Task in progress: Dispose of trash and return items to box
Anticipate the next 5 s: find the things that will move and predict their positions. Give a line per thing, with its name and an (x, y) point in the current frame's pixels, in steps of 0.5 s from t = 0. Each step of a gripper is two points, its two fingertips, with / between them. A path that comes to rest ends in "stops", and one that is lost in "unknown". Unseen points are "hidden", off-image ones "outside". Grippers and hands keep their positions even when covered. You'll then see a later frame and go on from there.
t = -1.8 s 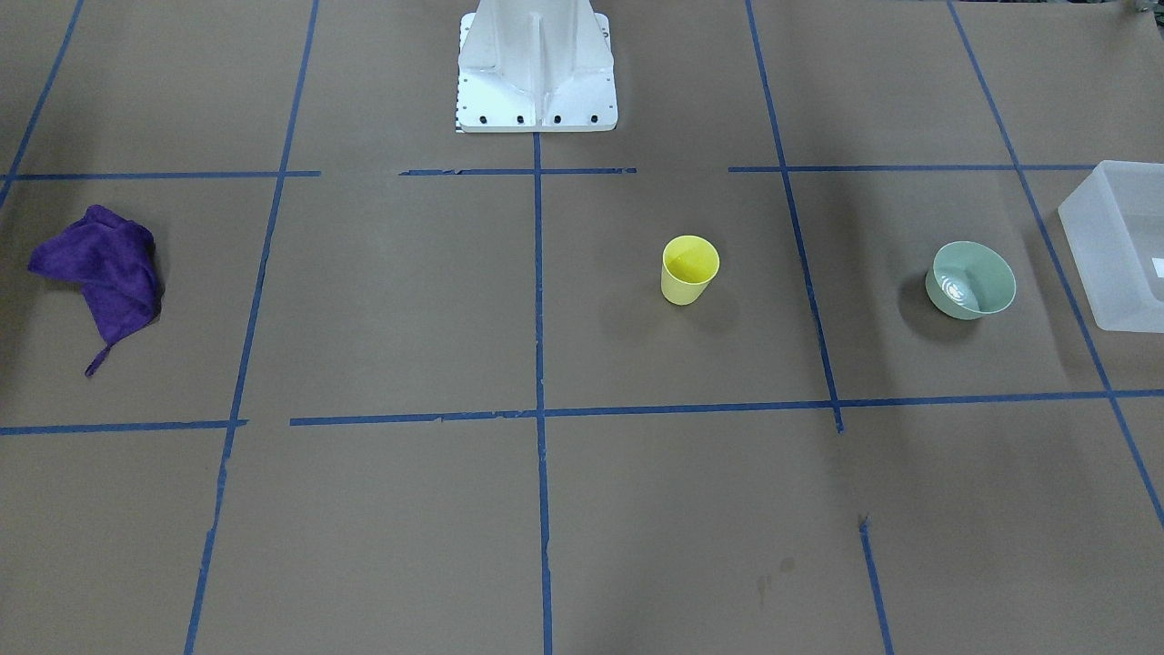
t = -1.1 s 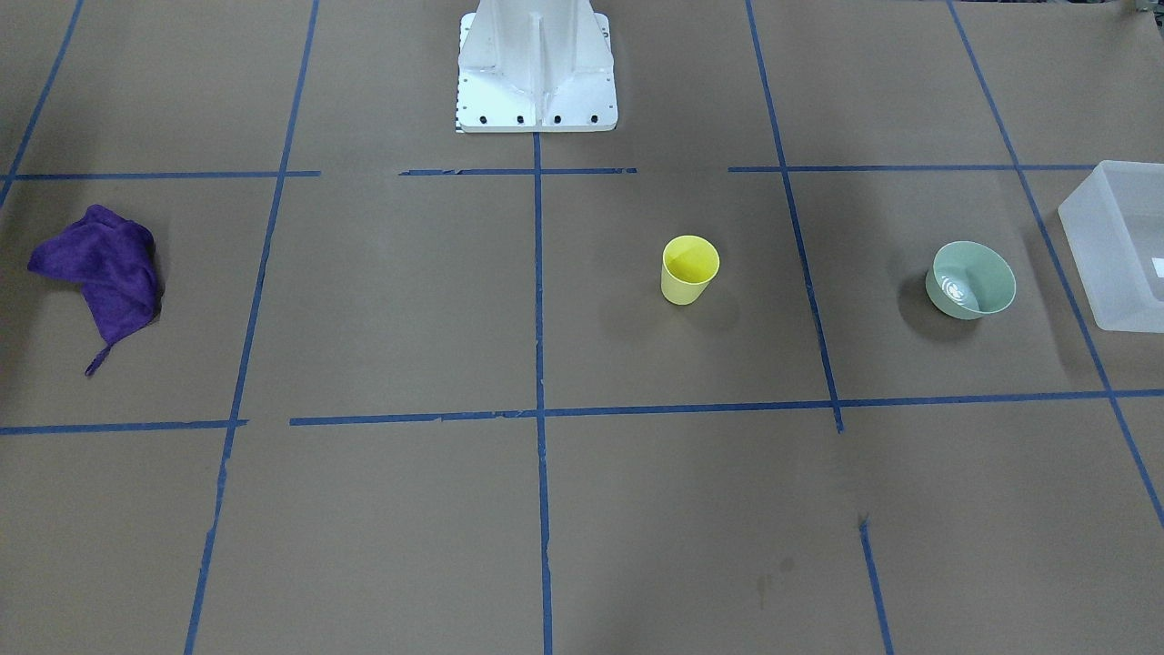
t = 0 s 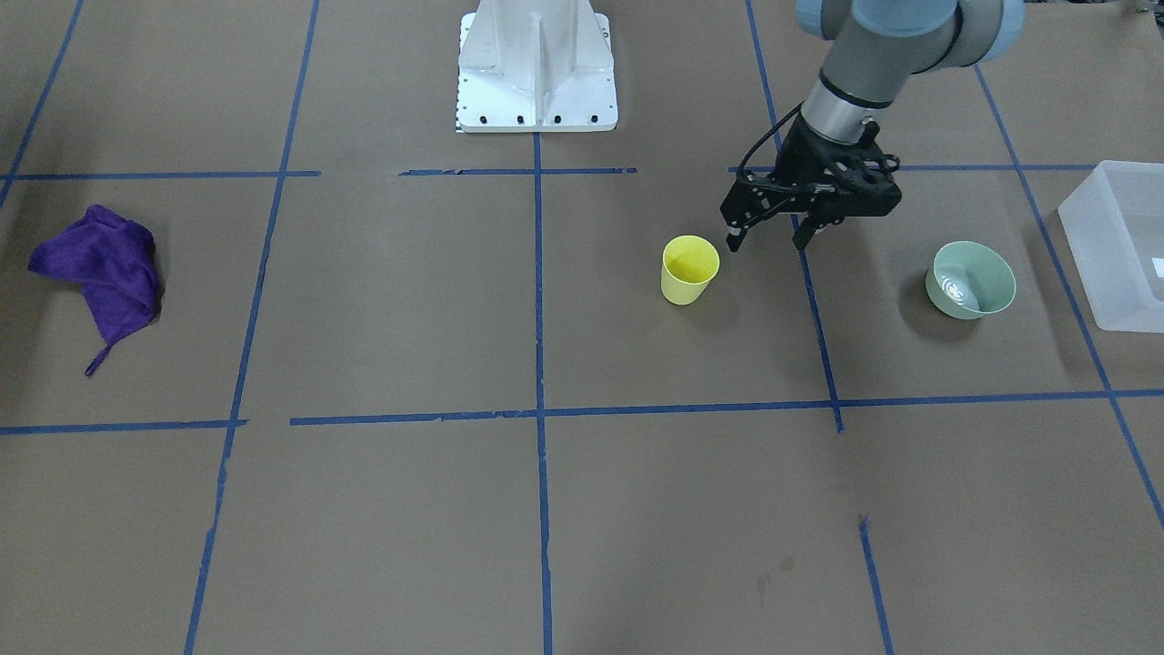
yellow cup: (689, 269) (689, 269) (695, 265) (702, 261) (709, 257) (764, 262) (825, 268) (886, 274) (902, 273) (913, 271) (1059, 282)
robot's left gripper: (798, 247)/(737, 248) (753, 259)/(696, 264) (743, 263)/(692, 268) (713, 266)/(704, 267) (729, 256)/(727, 256) (786, 258)/(784, 258) (883, 269)/(880, 269) (925, 273)/(922, 273) (928, 272)/(926, 272) (947, 271)/(944, 271) (1140, 289)/(1137, 289)
robot's right gripper: outside outside outside outside outside (65, 281)/outside (115, 259)/(54, 257) (150, 252)/(87, 251) (159, 238)/(98, 238) (144, 237)/(132, 238) (134, 225)/(128, 226)

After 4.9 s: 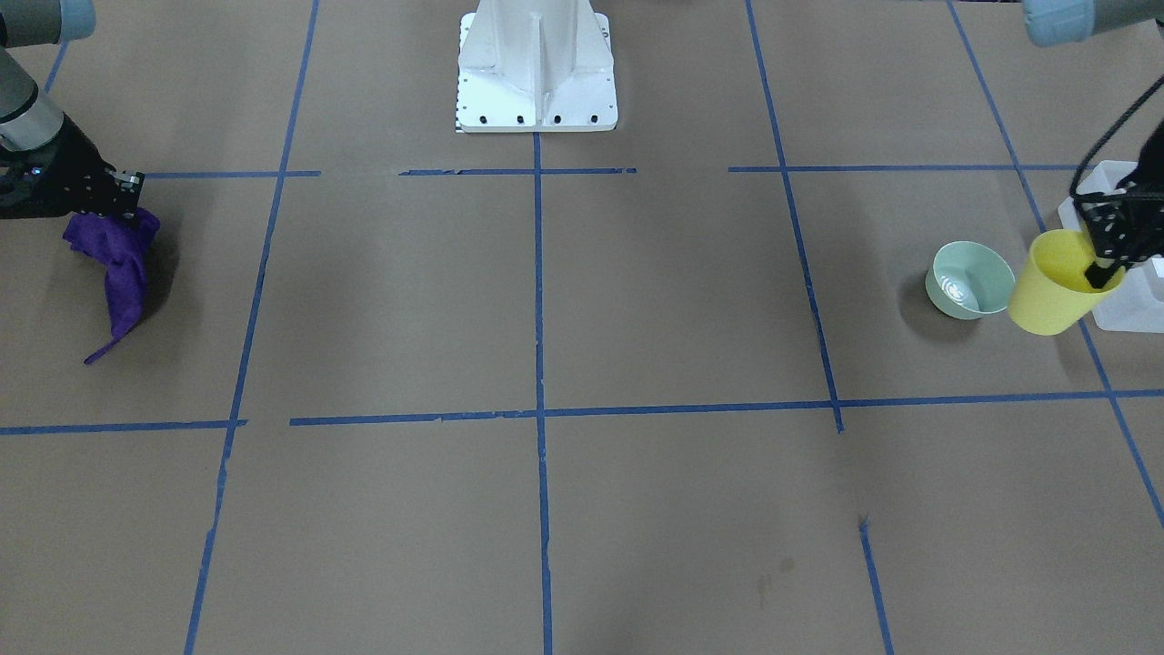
yellow cup: (1059, 282) hidden hidden hidden hidden hidden (1135, 233) (1133, 237) stops
purple cloth: (115, 257) (108, 236) (98, 216) (58, 209) (36, 219) (21, 234) (5, 249) (5, 256) (4, 263) hidden hidden
robot's left gripper: (1095, 284)/(1092, 283) outside outside outside outside outside (1162, 230)/(1161, 231) outside/(1151, 233) outside/(1154, 231) outside outside
robot's right gripper: (137, 227)/(131, 227) (117, 209)/(111, 209) (80, 186)/(74, 186) (28, 174)/(23, 174) outside outside outside outside outside outside outside

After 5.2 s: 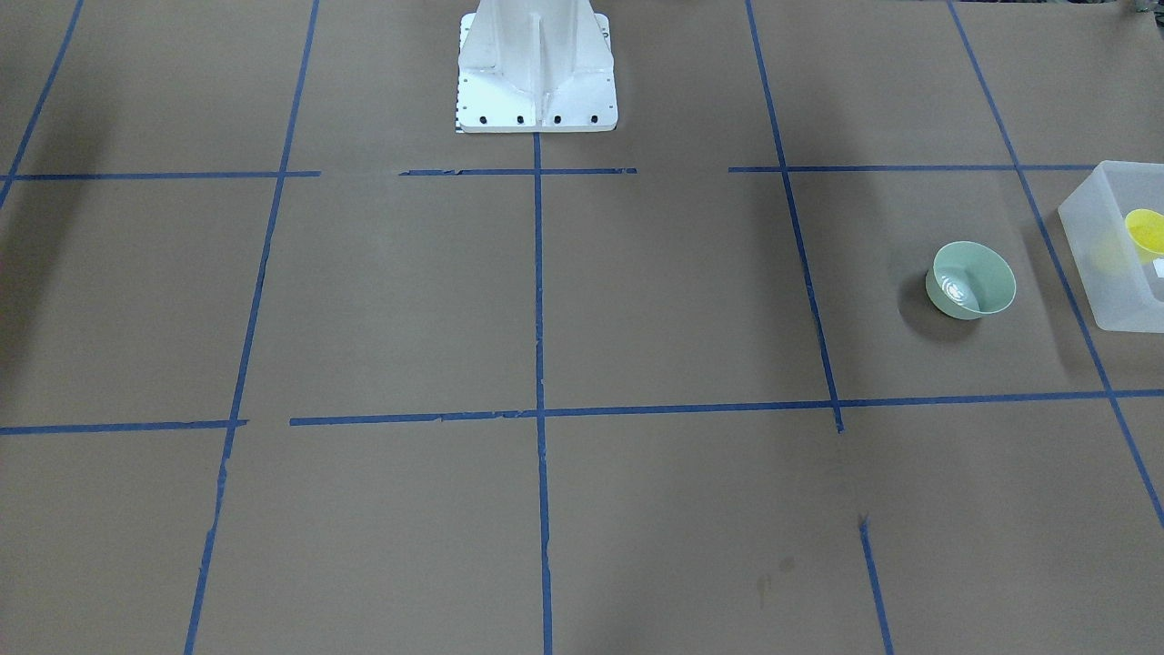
pale green bowl: (969, 280) (969, 280) (969, 280) (969, 280) (969, 280) (971, 269) (976, 238) (980, 208) (1055, 205) (1139, 215) hidden
robot's left gripper: outside (1135, 262)/(1074, 253) (1061, 282)/(1009, 277) (1041, 282)/(990, 276) (1029, 283)/(980, 278) (1009, 283)/(975, 279) (979, 253)/(977, 252) (995, 209)/(994, 208) (1060, 210)/(1059, 209) outside outside

